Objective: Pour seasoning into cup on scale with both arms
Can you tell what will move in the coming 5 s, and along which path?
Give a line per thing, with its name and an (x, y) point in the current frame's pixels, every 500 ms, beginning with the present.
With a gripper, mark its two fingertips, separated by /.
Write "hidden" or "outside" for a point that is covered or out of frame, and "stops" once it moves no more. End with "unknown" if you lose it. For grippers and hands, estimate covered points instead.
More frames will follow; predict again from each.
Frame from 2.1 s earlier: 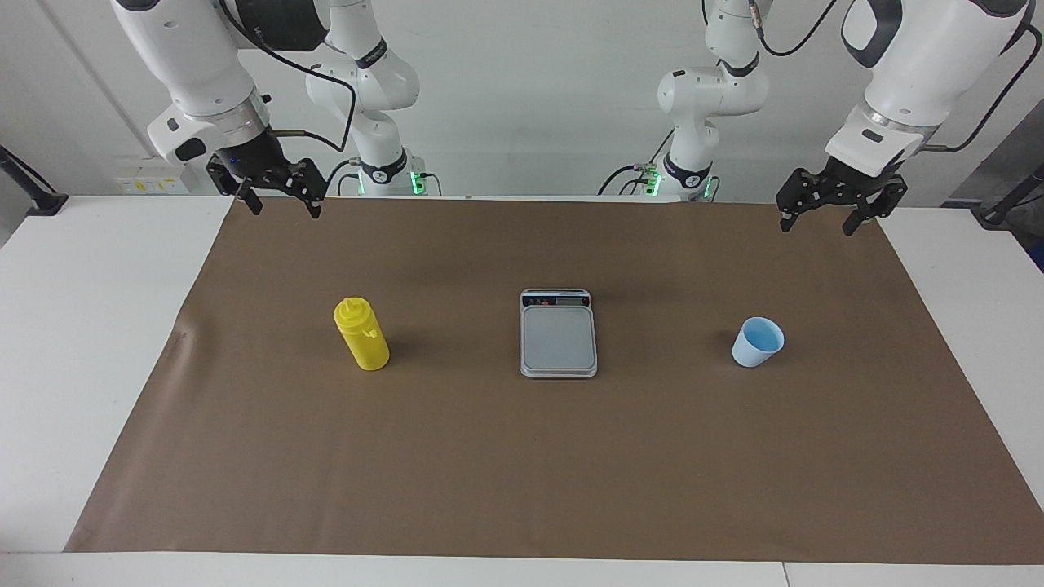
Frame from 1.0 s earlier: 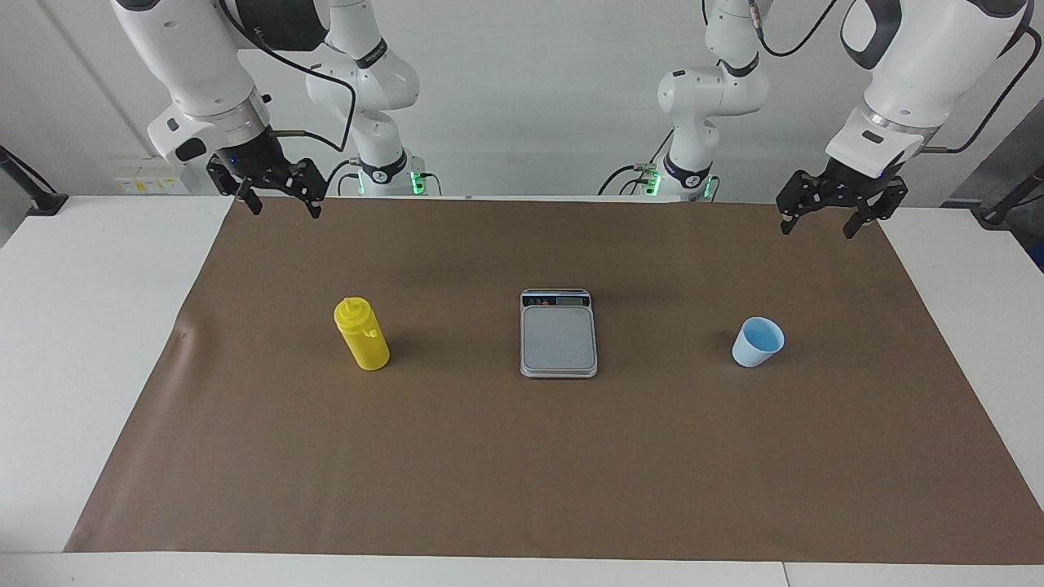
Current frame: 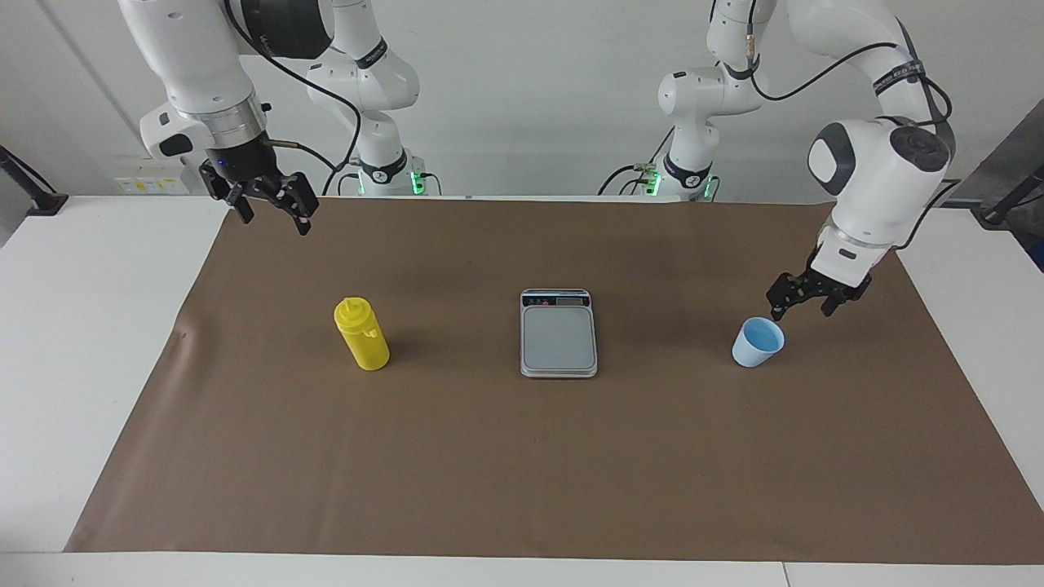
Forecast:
light blue cup: (757, 342) (757, 342) (757, 342) (758, 343) (760, 344) (720, 331) (645, 323) (588, 324) (567, 329) stops
robot's left gripper: (781, 315)/(829, 310) (779, 338)/(821, 330) (764, 349)/(803, 341) (772, 350)/(780, 349) (783, 347)/(785, 346) (735, 335)/(738, 334) (662, 322)/(664, 321) (599, 322)/(601, 322) (579, 329)/(581, 329) (580, 331)/(581, 330) (571, 335)/(597, 326)

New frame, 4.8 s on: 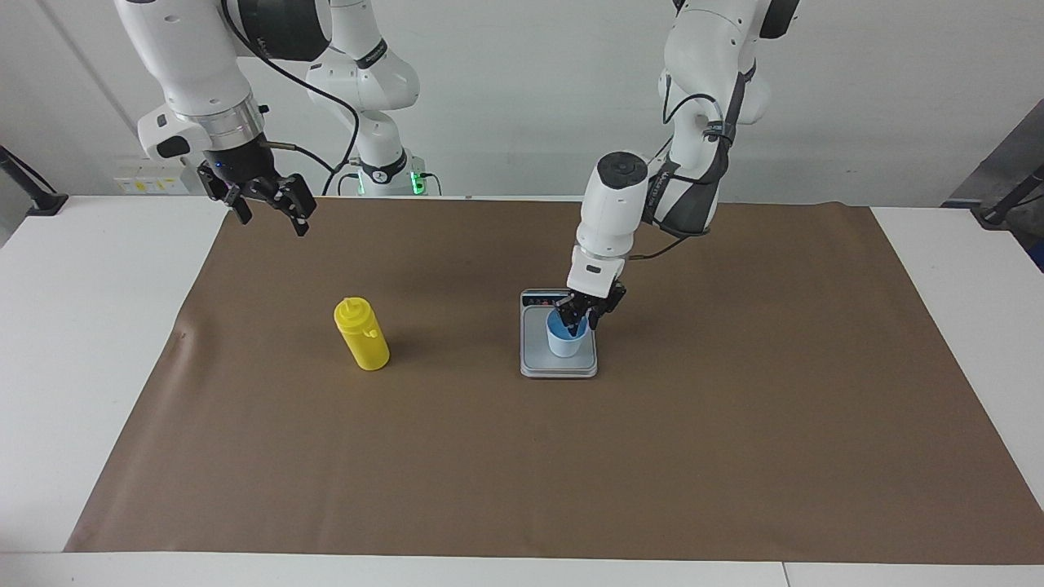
robot's left gripper: (574, 335)/(589, 329) (601, 326)/(643, 313) (685, 316)/(732, 306) (742, 305)/(793, 302) (769, 272)/(823, 273) (786, 241)/(844, 242) (796, 227)/(855, 229) (794, 223)/(852, 225) stops
robot's right gripper: (248, 220)/(301, 231) (248, 220)/(301, 231) (248, 220)/(300, 231) (248, 220)/(300, 231) (248, 220)/(301, 231) (251, 229)/(308, 231) (256, 260)/(309, 240) (278, 279)/(321, 244) (288, 308)/(322, 269) (310, 323)/(338, 283) (324, 332)/(351, 293)

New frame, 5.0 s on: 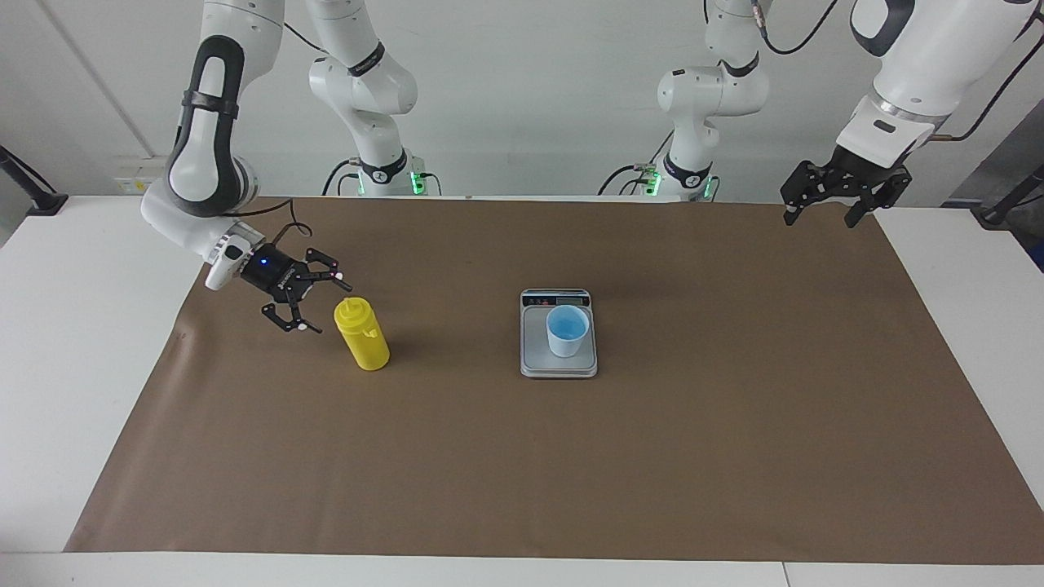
yellow squeeze bottle: (362, 334) (362, 334) (362, 334) (362, 336) (371, 337) (415, 344) (454, 349) (467, 347) (489, 344) (497, 344) (499, 346)
robot's right gripper: (323, 331)/(351, 293) (349, 352)/(374, 314) (357, 355)/(382, 317) (364, 354)/(381, 327) (359, 346)/(376, 322) (410, 366)/(430, 346) (457, 367)/(473, 349) (464, 364)/(478, 348) (483, 359)/(493, 347) (496, 359)/(498, 350) (504, 357)/(497, 349)

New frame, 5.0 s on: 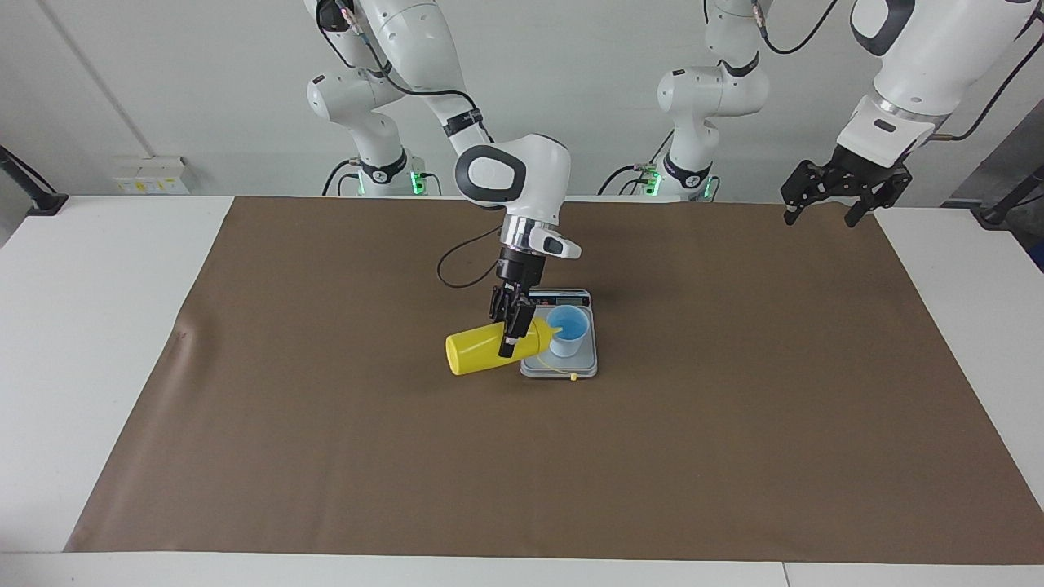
yellow squeeze bottle: (499, 346) (494, 346) (499, 343) (497, 333) (474, 339) (441, 352) (415, 357) (396, 353) (370, 338) stops
robot's right gripper: (505, 358)/(496, 349) (503, 357)/(491, 349) (511, 354)/(498, 346) (509, 344)/(499, 336) (472, 354)/(474, 342) (435, 371)/(446, 354) (414, 376)/(428, 356) (397, 372)/(411, 350) (366, 353)/(380, 332) (366, 350)/(384, 324) (345, 350)/(373, 312)

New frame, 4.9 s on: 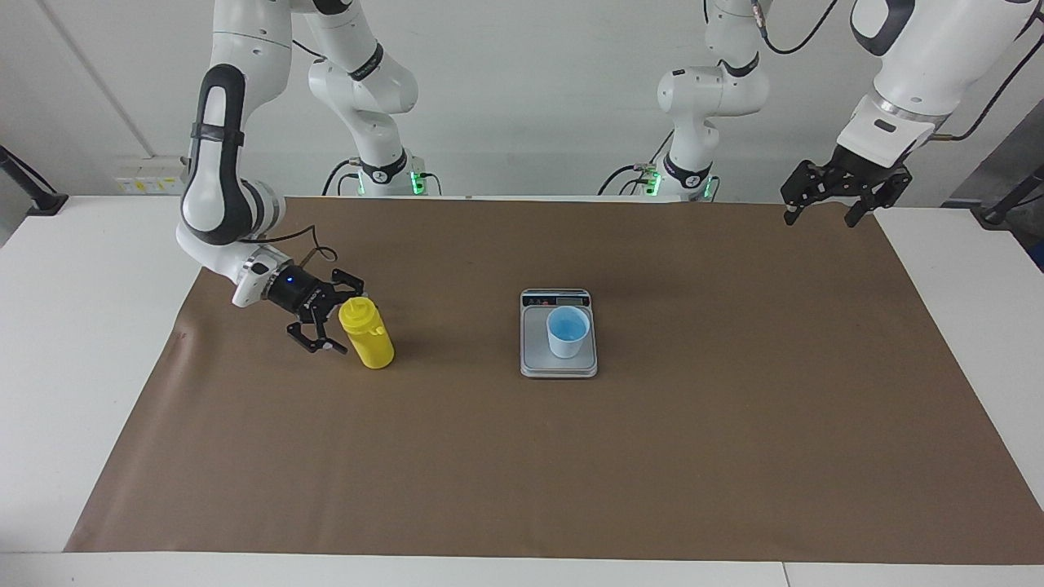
robot's right gripper: (350, 351)/(378, 312) (327, 335)/(350, 299) (268, 320)/(299, 282) (270, 287)/(319, 256) (274, 240)/(335, 228) (256, 216)/(317, 212) (264, 216)/(323, 214) (259, 216)/(318, 215) (259, 223)/(317, 226) stops

